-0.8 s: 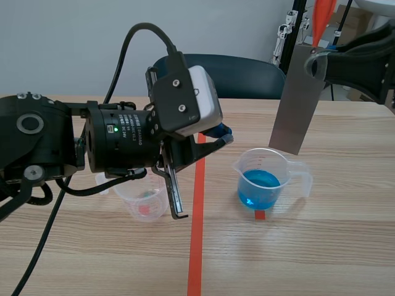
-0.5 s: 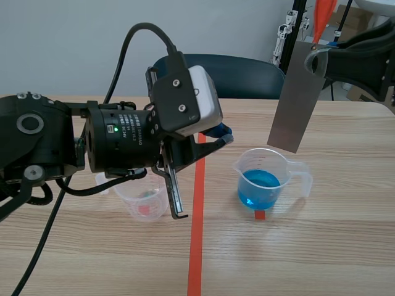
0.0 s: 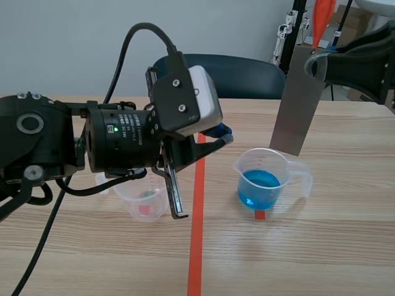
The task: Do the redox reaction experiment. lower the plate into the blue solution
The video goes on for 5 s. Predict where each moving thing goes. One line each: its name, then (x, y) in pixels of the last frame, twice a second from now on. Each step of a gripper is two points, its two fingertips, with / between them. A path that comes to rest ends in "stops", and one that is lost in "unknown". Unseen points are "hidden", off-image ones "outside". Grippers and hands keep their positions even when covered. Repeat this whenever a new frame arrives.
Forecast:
metal plate with orange handle: (301, 89) (301, 89) (293, 95) (288, 105) (281, 121) (276, 139) (268, 146) (293, 101) (289, 80) (283, 103) (280, 121)
robot's left gripper: (225, 129)/(225, 129) (224, 132)/(224, 132) (181, 164)/(181, 164) (126, 206)/(126, 206) (74, 266)/(74, 266) outside (75, 290)/(75, 290) (66, 256)/outside (73, 258)/outside stops
robot's right gripper: (313, 64)/(313, 64) (313, 64)/(313, 64) (305, 69)/(305, 69) (299, 82)/(299, 82) (286, 106)/(286, 106) (279, 120)/(279, 120) (272, 127)/(272, 127) (300, 83)/(300, 83) (298, 49)/(298, 49) (294, 85)/(294, 85) (288, 105)/(289, 105)

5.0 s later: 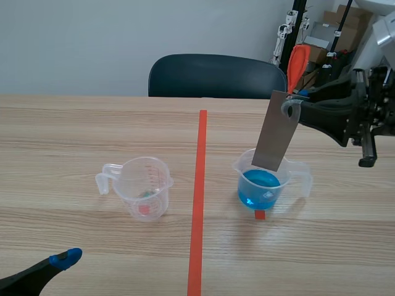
metal plate with orange handle: (280, 121) (276, 137) (272, 151) (270, 156) (268, 157) (265, 158) stops
robot's right gripper: (288, 105)/(289, 105) (288, 123)/(288, 122) (279, 137)/(279, 137) (276, 146)/(276, 145) (270, 149)/(270, 148) stops

